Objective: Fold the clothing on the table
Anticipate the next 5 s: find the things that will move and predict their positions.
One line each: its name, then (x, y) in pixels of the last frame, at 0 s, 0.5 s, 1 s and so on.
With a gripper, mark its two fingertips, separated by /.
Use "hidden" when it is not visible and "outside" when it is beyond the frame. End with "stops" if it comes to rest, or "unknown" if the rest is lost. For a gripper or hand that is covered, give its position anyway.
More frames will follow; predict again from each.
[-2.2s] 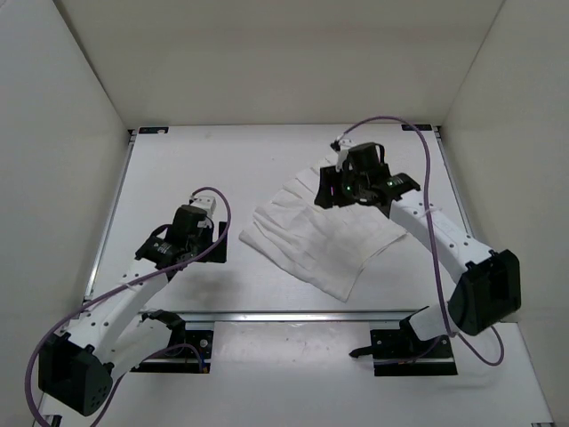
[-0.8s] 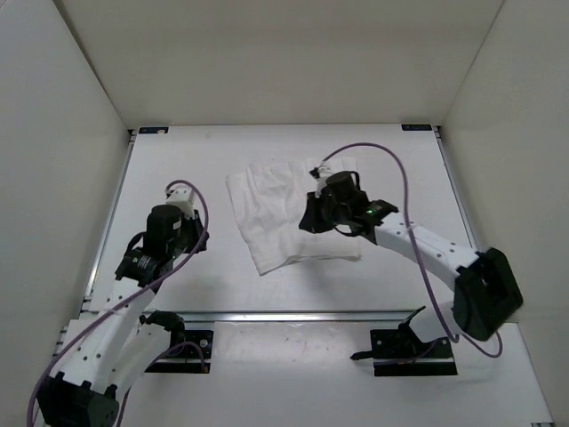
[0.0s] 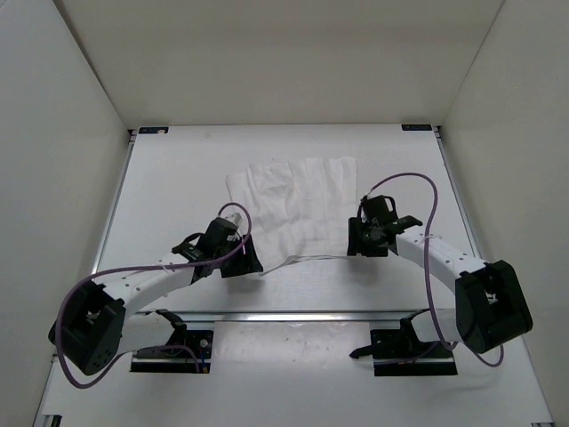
white pleated skirt: (294, 212) (294, 212) (294, 212) (288, 223) (282, 235) (278, 163) (285, 190) (291, 232) (292, 234) (291, 227) (289, 222)
left gripper: (262, 270)/(248, 254) (266, 270)/(252, 257) (263, 269)/(259, 265) (249, 228)/(247, 225) (234, 187)/(233, 183) (224, 161)/(223, 157) (235, 231)/(234, 227) (242, 273)/(242, 269) (238, 256)/(238, 252) (235, 220)/(234, 217) (227, 222)/(237, 214)
right gripper: (348, 255)/(364, 256) (348, 255)/(358, 256) (348, 254)/(352, 254) (339, 223)/(343, 225) (330, 192)/(333, 194) (335, 160)/(338, 163) (339, 223)/(343, 225) (346, 271)/(349, 273) (347, 260)/(350, 263) (335, 214)/(341, 218) (342, 209)/(358, 217)

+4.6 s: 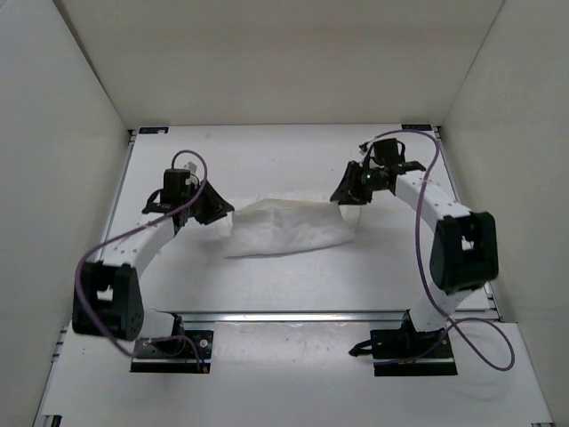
white pleated skirt: (291, 224) (289, 222) (289, 222) (291, 221) (294, 217) (288, 215) (282, 216) stops
left gripper: (234, 210)/(233, 207) (225, 225)/(237, 215) (223, 245)/(235, 236) (228, 255)/(237, 248) (247, 248)/(249, 245) (259, 246)/(260, 244) (259, 246)/(260, 244) (255, 247)/(261, 242) (242, 246)/(253, 238) (229, 242)/(238, 235) (226, 243)/(226, 228)
right gripper: (330, 199)/(338, 204) (344, 211)/(362, 219) (343, 223)/(356, 230) (345, 232)/(352, 237) (343, 218)/(347, 221) (309, 198)/(313, 201) (267, 223)/(270, 224) (257, 230)/(261, 232) (262, 225)/(265, 227) (266, 225)/(269, 228) (291, 230)/(297, 234)

